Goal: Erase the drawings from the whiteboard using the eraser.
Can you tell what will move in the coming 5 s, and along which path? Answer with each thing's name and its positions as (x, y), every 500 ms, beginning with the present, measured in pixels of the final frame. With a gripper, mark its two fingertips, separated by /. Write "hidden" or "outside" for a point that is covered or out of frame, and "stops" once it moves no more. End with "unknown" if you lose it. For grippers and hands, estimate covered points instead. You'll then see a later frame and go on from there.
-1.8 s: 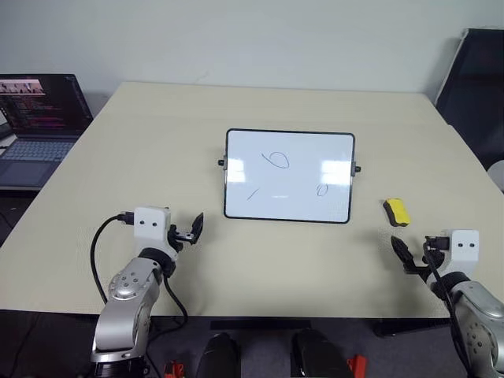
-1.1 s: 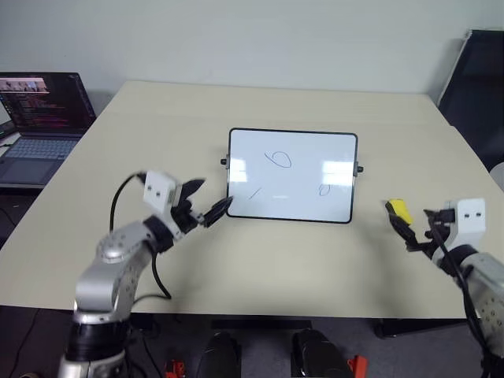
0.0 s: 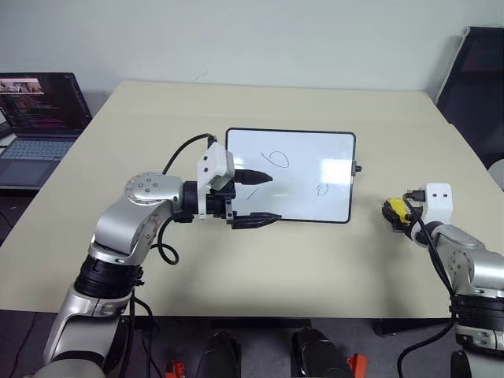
yellow and black eraser: (397, 212) (380, 207) (354, 202) (340, 200) (330, 200) (332, 196) (335, 190) (331, 187) (324, 193) (320, 187) (297, 159)
left gripper: (273, 180)/(282, 217) (254, 183)/(267, 216) (239, 187)/(255, 216) (245, 192)/(260, 223) (250, 195)/(263, 227) (251, 196)/(263, 228) (252, 197)/(264, 229) (253, 198)/(265, 230) (232, 187)/(252, 214) (202, 184)/(228, 203) (200, 171)/(227, 190)
right gripper: (383, 208)/(406, 204) (367, 205)/(387, 200) (341, 204)/(359, 196) (330, 202)/(346, 193) (320, 203)/(335, 193) (323, 200)/(337, 189) (326, 193)/(340, 182) (322, 191)/(336, 180) (315, 197)/(330, 186) (310, 191)/(326, 180) (287, 163)/(303, 152)

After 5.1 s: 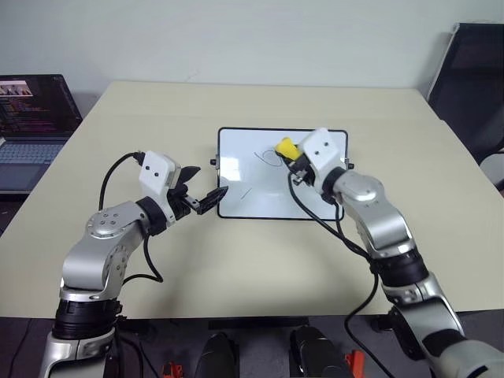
yellow and black eraser: (291, 153) (273, 153) (263, 156) (268, 165) (276, 161) (281, 156) (280, 168) (286, 166) (290, 165) (292, 170) (294, 181)
left gripper: (201, 168)/(228, 187) (203, 167)/(231, 187) (205, 167)/(232, 187) (209, 169)/(235, 189) (213, 171)/(238, 192) (213, 172)/(239, 192) (214, 171)/(239, 192) (214, 171)/(239, 192) (215, 170)/(239, 191) (203, 177)/(228, 198) (190, 191)/(214, 211)
right gripper: (281, 157)/(297, 146) (264, 158)/(277, 146) (256, 162)/(266, 149) (261, 171)/(271, 157) (269, 167)/(278, 153) (275, 163)/(283, 148) (275, 175)/(282, 159) (280, 173)/(287, 158) (284, 172)/(291, 157) (285, 177)/(294, 162) (286, 187)/(296, 173)

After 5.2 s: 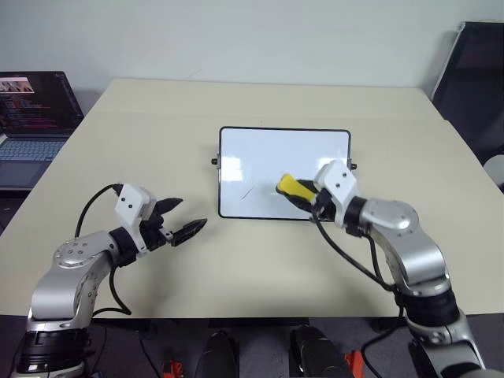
yellow and black eraser: (295, 189) (293, 214) (279, 211) (261, 206) (259, 195) (285, 179) (308, 157) (312, 179) (357, 195) (387, 208) (390, 213)
left gripper: (184, 199)/(208, 220) (178, 198)/(204, 219) (178, 198)/(204, 219) (181, 198)/(206, 219) (183, 199)/(207, 221) (185, 200)/(209, 222) (188, 200)/(211, 222) (207, 189)/(228, 215) (258, 179)/(272, 212) (310, 183)/(316, 221) (321, 184)/(326, 223)
right gripper: (286, 195)/(298, 180) (283, 220)/(294, 205) (271, 218)/(279, 202) (256, 214)/(260, 197) (254, 203)/(258, 186) (279, 186)/(286, 170) (300, 163)/(312, 149) (303, 184)/(317, 172) (346, 197)/(364, 189) (376, 207)/(396, 202) (374, 199)/(402, 193)

